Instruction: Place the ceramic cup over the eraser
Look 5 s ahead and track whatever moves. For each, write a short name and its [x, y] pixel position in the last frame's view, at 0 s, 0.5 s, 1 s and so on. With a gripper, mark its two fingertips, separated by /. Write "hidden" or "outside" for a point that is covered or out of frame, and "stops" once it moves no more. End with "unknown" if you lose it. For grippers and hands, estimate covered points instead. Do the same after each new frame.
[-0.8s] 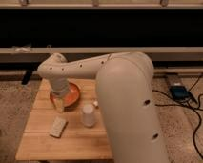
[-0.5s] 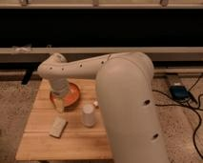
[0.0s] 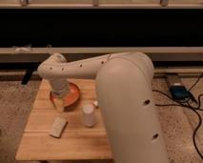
white ceramic cup: [88, 115] [88, 115] [88, 115] [88, 115] [88, 115] [89, 115] [89, 115] [90, 115] [90, 115] [90, 115] [93, 110]
robot's right gripper: [61, 113]/[68, 95] [61, 113]/[68, 95] [61, 113]/[68, 95] [62, 113]/[69, 94] [72, 107]/[79, 88] [79, 107]/[87, 89] [81, 113]/[91, 95] [84, 117]/[94, 99] [82, 120]/[93, 102] [87, 118]/[93, 108] [92, 109]/[93, 107]

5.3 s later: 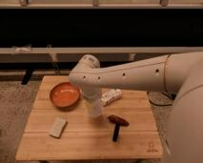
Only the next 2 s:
white ceramic cup: [94, 107] [103, 107] [108, 115] [113, 123] [119, 132]
robot's right gripper: [94, 104]/[95, 103] [103, 103]/[103, 102] [111, 111]/[112, 110] [115, 124]/[121, 116] [114, 139]/[130, 120]

